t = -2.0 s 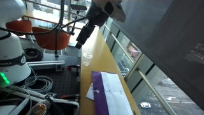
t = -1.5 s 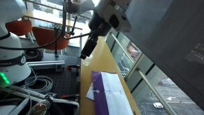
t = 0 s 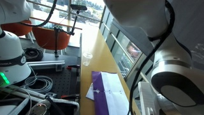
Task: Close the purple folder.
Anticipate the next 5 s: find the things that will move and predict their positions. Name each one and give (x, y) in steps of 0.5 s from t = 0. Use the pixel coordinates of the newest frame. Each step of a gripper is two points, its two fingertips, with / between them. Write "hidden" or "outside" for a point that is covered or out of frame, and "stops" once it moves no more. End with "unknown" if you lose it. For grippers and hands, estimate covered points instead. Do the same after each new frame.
gripper: outside/(136, 101) outside/(133, 111) outside outside outside/(109, 114) outside/(109, 111) outside/(105, 114) outside/(106, 114) outside/(110, 113) stops

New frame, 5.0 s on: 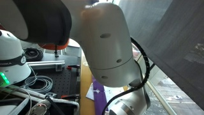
purple folder: (110, 94) (110, 94) (110, 93) (110, 88) (111, 84) (114, 93) (113, 96) (109, 95) (107, 89) (112, 93) (117, 97)
gripper: outside/(111, 113) outside/(110, 113) outside/(111, 114) (115, 102)/(115, 101) (118, 94)/(118, 93) (125, 99)/(124, 98) (124, 106)/(124, 106) (126, 106)/(126, 105) (125, 97)/(125, 97) (137, 103)/(137, 103) (132, 99)/(132, 99)

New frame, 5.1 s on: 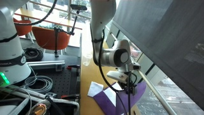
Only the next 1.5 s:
purple folder: (119, 98) (116, 96) (115, 98) (114, 98)
gripper: (129, 96)/(128, 96) (120, 88)/(116, 86) (123, 79)/(115, 75) (133, 77)/(125, 69)

